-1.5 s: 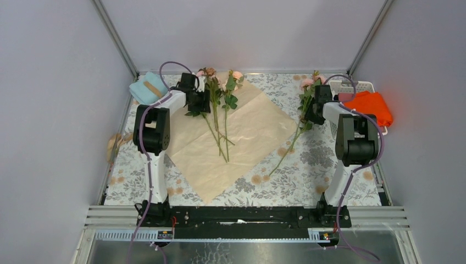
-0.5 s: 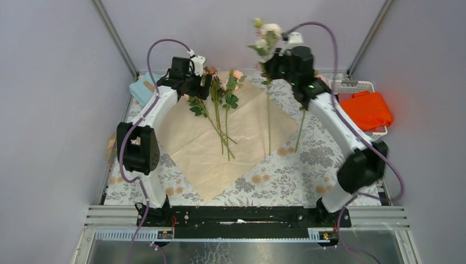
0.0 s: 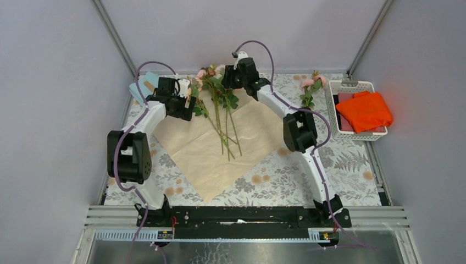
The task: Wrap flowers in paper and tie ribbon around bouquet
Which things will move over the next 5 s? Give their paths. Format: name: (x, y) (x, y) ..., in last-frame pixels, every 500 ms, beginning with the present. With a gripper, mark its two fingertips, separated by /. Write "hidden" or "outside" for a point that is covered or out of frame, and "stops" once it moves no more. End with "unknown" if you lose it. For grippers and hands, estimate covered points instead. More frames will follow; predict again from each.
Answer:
peach wrapping paper: (222, 136) (222, 136) (222, 136) (222, 136) (222, 136) (222, 136) (220, 136) (222, 136) (242, 140) stops
pale pink rose: (209, 114) (209, 114) (209, 114) (209, 114) (209, 114) (208, 114) (207, 116) (209, 118) (229, 122) stops
dusky brown rose: (217, 108) (217, 108) (217, 108) (217, 108) (217, 108) (217, 108) (216, 109) (219, 111) (239, 114) stops
peach rose: (230, 109) (230, 109) (230, 109) (230, 109) (230, 109) (230, 109) (230, 111) (232, 115) (253, 117) stops
white rose with buds: (229, 105) (230, 106) (231, 106) (232, 106) (232, 106) (232, 106) (232, 109) (235, 112) (256, 114) (255, 115) (250, 115)
pink double-bloom rose: (307, 106) (307, 106) (308, 106) (268, 108) (211, 110) (211, 110) (210, 111) (213, 113) (233, 114) stops
robot's left gripper: (173, 111)/(191, 116) (174, 112)/(192, 118) (173, 119)/(190, 125) (171, 118)/(188, 124) (169, 122)/(186, 128) (170, 127)/(187, 133) (169, 130)/(186, 136) (180, 136)/(195, 145) (203, 142)/(213, 155) (205, 150)/(210, 168) (198, 171)/(199, 189)
robot's right gripper: (222, 82)/(230, 81) (287, 95)/(306, 97) (306, 107)/(306, 107) (254, 74)/(254, 74) (212, 104)/(228, 101) (269, 86)/(284, 85) (253, 91)/(262, 92) (262, 107)/(262, 107) (294, 104)/(303, 106) (266, 120)/(267, 120) (249, 136)/(249, 136)

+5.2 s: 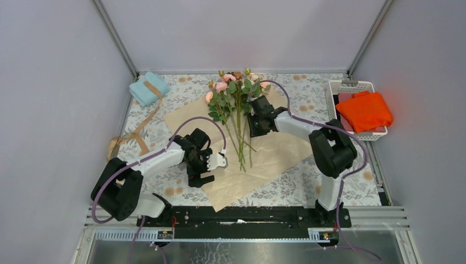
peach wrapping paper: (241, 140) (241, 139) (241, 138) (241, 136) (241, 135) (244, 132) (244, 128) (244, 130) (244, 130) (241, 131) (240, 131)
robot's left gripper: (200, 168)/(200, 187) (196, 156)/(198, 174) (197, 157)/(199, 176) (201, 158)/(201, 177) (210, 160)/(209, 173) (214, 159)/(214, 159) (215, 161)/(215, 161) (215, 146)/(216, 159) (222, 148)/(222, 148) (219, 144)/(219, 144) (218, 144)/(218, 144)
robot's right gripper: (250, 136)/(254, 135) (246, 198)/(242, 183) (239, 188)/(235, 175) (240, 175)/(239, 172) (240, 173)/(240, 170) (243, 177)/(244, 159) (243, 174)/(246, 160) (242, 155)/(243, 155) (248, 146)/(251, 144) (258, 135)/(258, 135) (242, 141)/(243, 140)

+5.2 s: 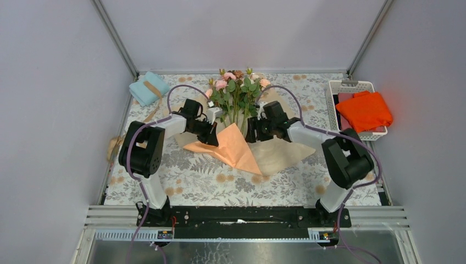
robot's left gripper: (218, 144)/(218, 144) (218, 143)/(218, 143) (199, 144)/(205, 154) (191, 148)/(197, 158) (216, 139)/(217, 143) (213, 159)/(213, 159) (200, 159)/(200, 161) (231, 152)/(232, 152) (232, 156)/(233, 156) stops
robot's right gripper: (245, 141)/(255, 138) (245, 158)/(248, 156) (248, 156)/(248, 156) (253, 157)/(253, 157) (253, 154)/(253, 154) (256, 153)/(256, 153) (257, 154)/(257, 154) (257, 154)/(259, 154) (250, 151)/(250, 151) (265, 167)/(265, 167) (290, 157)/(290, 157)

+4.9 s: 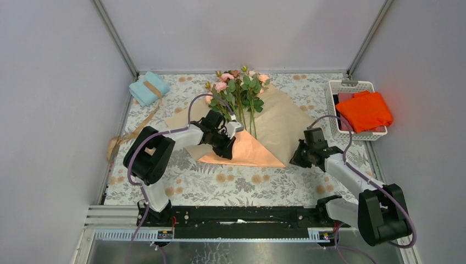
robot's left gripper: (231, 157)/(231, 157) (229, 157)/(230, 158) (212, 161)/(212, 162) (189, 149)/(190, 151) (242, 150)/(244, 152) (243, 157)/(244, 159) (243, 157)/(244, 159) (255, 144)/(258, 148) (254, 148)/(258, 151) (249, 144)/(253, 146) (249, 144)/(253, 146)
robot's right gripper: (290, 162)/(290, 162) (257, 154)/(257, 154) (259, 159)/(259, 159) (261, 159)/(261, 159) (263, 159)/(263, 159) (274, 165)/(285, 171) (273, 161)/(278, 167) (279, 158)/(279, 158) (270, 151)/(270, 151) (258, 148)/(258, 148) (260, 160)/(274, 161)

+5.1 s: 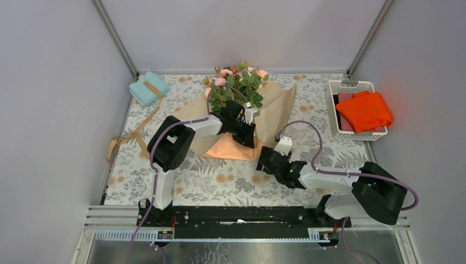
peach wrapping paper: (238, 120) (244, 121) (245, 122) (245, 122) (242, 121) (233, 120) (225, 118) (222, 117) stops
robot's left gripper: (249, 144)/(253, 146) (249, 144)/(254, 147) (248, 140)/(255, 145) (247, 139)/(255, 145) (241, 136)/(249, 142) (229, 134)/(238, 140) (229, 132)/(239, 137) (208, 119)/(220, 119) (214, 122)/(224, 118) (227, 122)/(227, 122) (218, 128)/(218, 128)
robot's right gripper: (259, 161)/(274, 164) (258, 148)/(270, 152) (252, 146)/(270, 149) (262, 147)/(273, 150) (267, 148)/(267, 148) (266, 147)/(266, 147) (250, 146)/(250, 146) (246, 148)/(246, 148) (245, 148)/(245, 148) (245, 148)/(245, 148) (238, 161)/(242, 150)

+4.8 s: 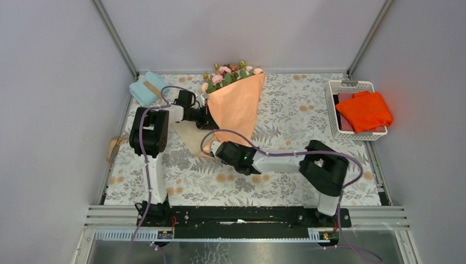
peach wrapping paper: (220, 118) (220, 118) (220, 118) (220, 119) (220, 119) (220, 119) (224, 121) (236, 126) stops
pale pink rose: (218, 114) (218, 114) (218, 114) (218, 114) (218, 114) (219, 114) (221, 115) (234, 120) stops
dusky brown rose: (233, 106) (233, 106) (233, 106) (233, 106) (233, 106) (233, 107) (236, 108) (248, 113) stops
peach rose: (244, 108) (244, 108) (244, 108) (244, 109) (244, 109) (244, 109) (248, 110) (260, 115) stops
white rose with buds: (241, 105) (241, 105) (241, 105) (241, 106) (241, 106) (241, 106) (245, 107) (257, 112) stops
pink double-bloom rose: (226, 106) (226, 106) (226, 106) (226, 107) (226, 107) (226, 107) (229, 109) (241, 114) stops
robot's left gripper: (219, 127)/(219, 127) (218, 129)/(218, 129) (218, 129)/(218, 129) (217, 129)/(217, 129) (217, 129)/(217, 129) (218, 129)/(218, 129) (219, 131)/(219, 131) (233, 137)/(233, 137) (234, 136)/(234, 136) (237, 135)/(237, 135) (233, 159)/(233, 159)
robot's right gripper: (242, 157)/(244, 148) (234, 138)/(236, 136) (252, 161)/(252, 161) (238, 144)/(238, 144) (247, 164)/(248, 164) (252, 120)/(260, 123) (254, 125)/(254, 125) (270, 130)/(273, 130) (241, 151)/(241, 151) stops

